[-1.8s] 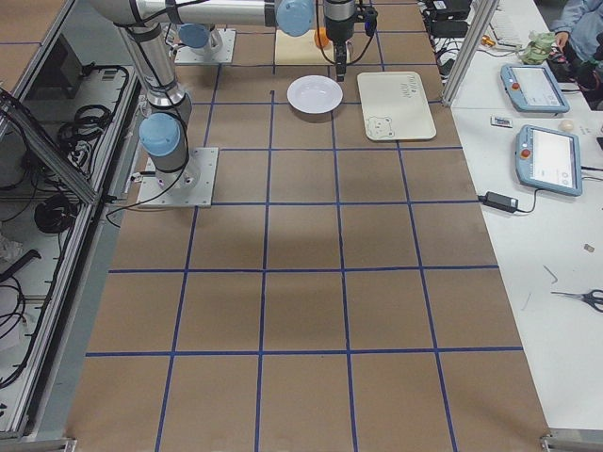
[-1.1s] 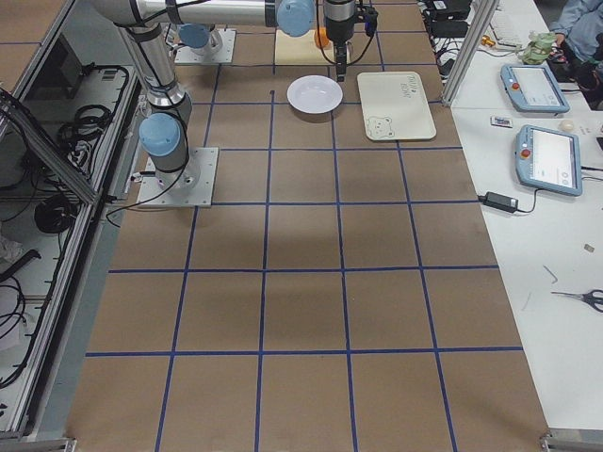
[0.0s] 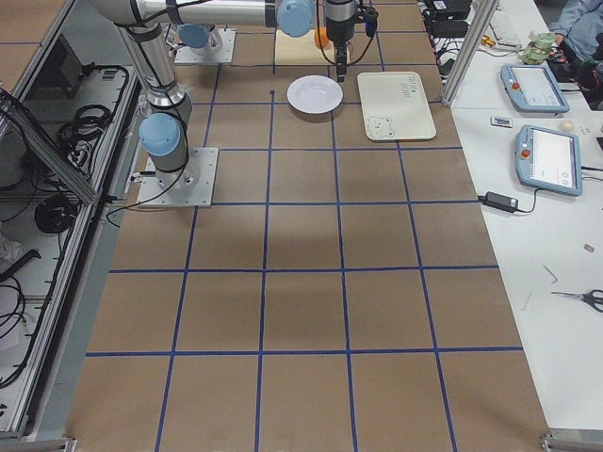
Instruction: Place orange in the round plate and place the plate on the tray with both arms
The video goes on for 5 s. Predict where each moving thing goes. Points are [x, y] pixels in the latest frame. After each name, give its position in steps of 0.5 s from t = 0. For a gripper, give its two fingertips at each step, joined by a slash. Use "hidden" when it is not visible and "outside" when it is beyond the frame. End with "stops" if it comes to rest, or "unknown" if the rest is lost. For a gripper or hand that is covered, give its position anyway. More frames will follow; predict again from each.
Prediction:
robot's left gripper: outside outside outside outside [327, 4]/[333, 15] [322, 19]/[329, 30] [318, 29]/[327, 40] [318, 34]/[327, 43] [321, 32]/[330, 40] [333, 39]/[345, 45] [323, 63]/[335, 70]

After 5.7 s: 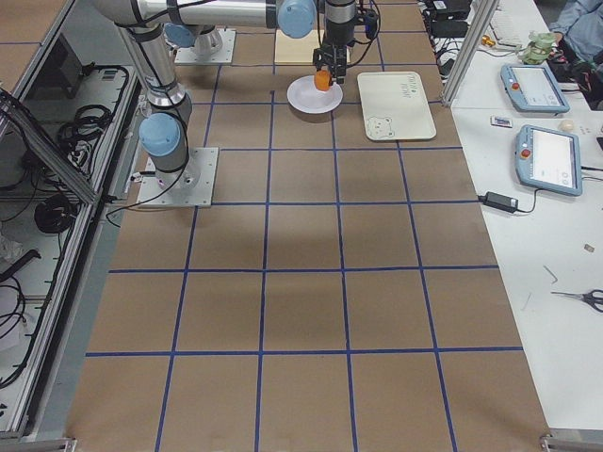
white round plate: [315, 94] [315, 94] [315, 94] [315, 94] [315, 94] [315, 94] [315, 94] [316, 93] [319, 92] [334, 87] [362, 84]
robot's left gripper: [316, 80]/[329, 88] [331, 61]/[344, 70] [349, 22]/[357, 32] [345, 2]/[354, 13] outside outside stops
robot's right gripper: [339, 63]/[340, 83] [340, 65]/[341, 85] [341, 81]/[340, 103] [330, 97]/[327, 118] [323, 98]/[320, 118] [317, 98]/[316, 118] [314, 102]/[312, 117] [312, 104]/[311, 113] [314, 105]/[313, 108] [330, 97]/[329, 99] [366, 92]/[365, 93]

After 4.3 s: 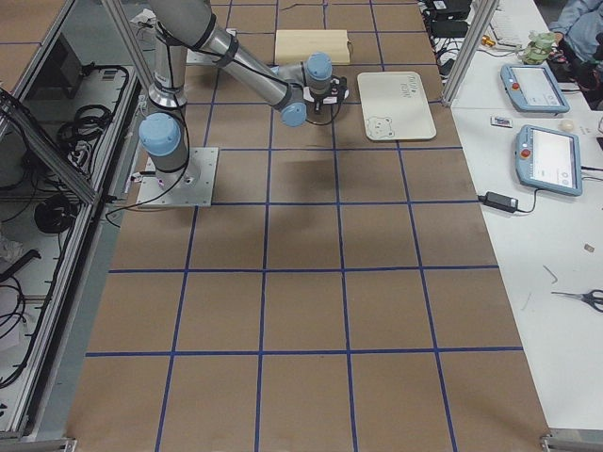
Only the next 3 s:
white round plate: [321, 90] [353, 83] [374, 88] [394, 95] stops
robot's right gripper: [321, 100]/[321, 102] [348, 92]/[347, 93] [387, 97]/[386, 99] [392, 103]/[392, 105] [398, 99]/[395, 115] [392, 93]/[391, 113] [347, 63]/[348, 82]

